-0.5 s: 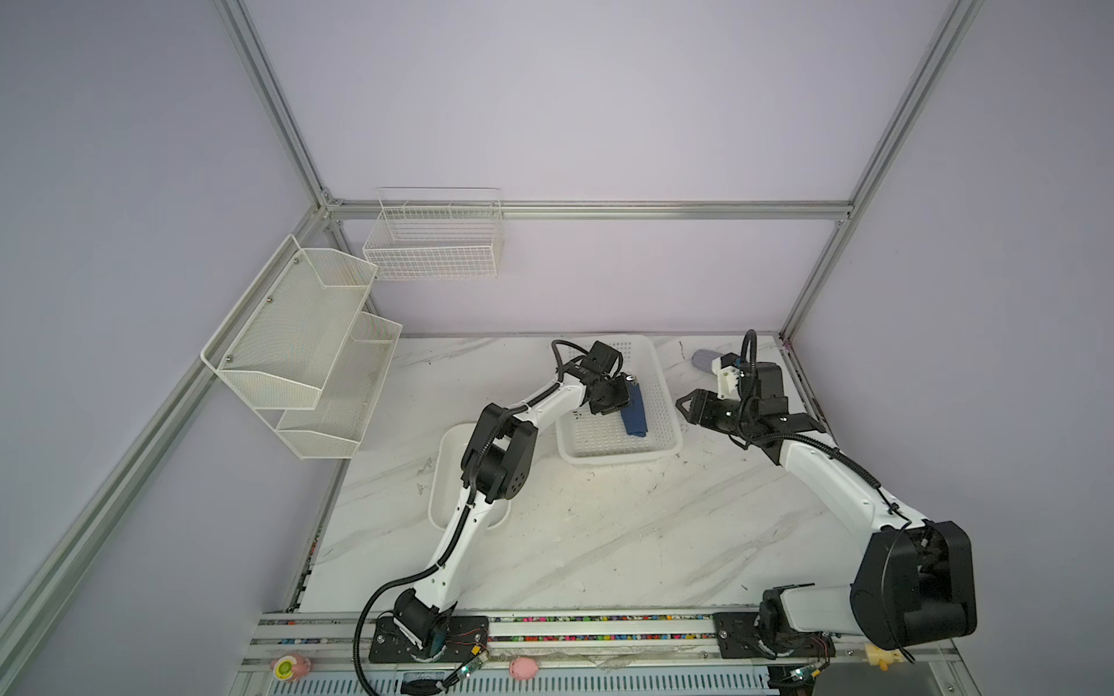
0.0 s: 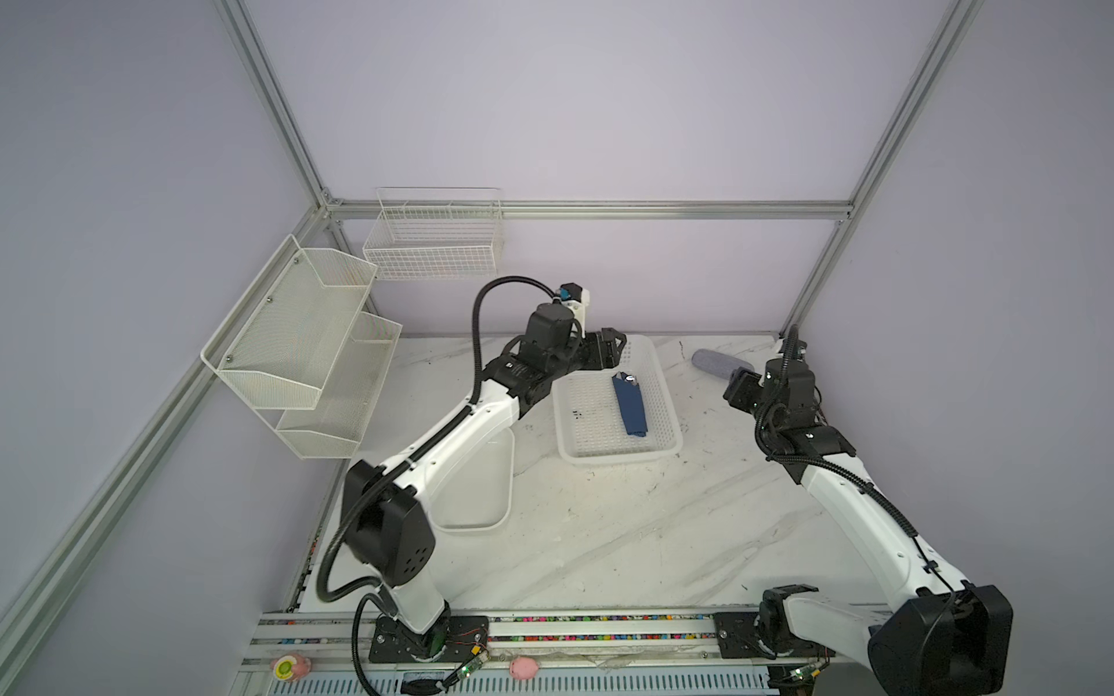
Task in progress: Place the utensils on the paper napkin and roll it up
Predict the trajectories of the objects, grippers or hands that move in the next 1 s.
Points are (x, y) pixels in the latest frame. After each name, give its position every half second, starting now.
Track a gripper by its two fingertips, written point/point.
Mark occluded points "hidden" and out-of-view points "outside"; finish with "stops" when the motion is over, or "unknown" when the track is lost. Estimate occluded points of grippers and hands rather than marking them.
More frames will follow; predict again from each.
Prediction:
left gripper: (625, 336)/(621, 360) (505, 400)/(467, 397) (470, 425)/(418, 430)
right gripper: (728, 386)/(740, 371) (735, 402)/(768, 393) (719, 402)/(755, 404)

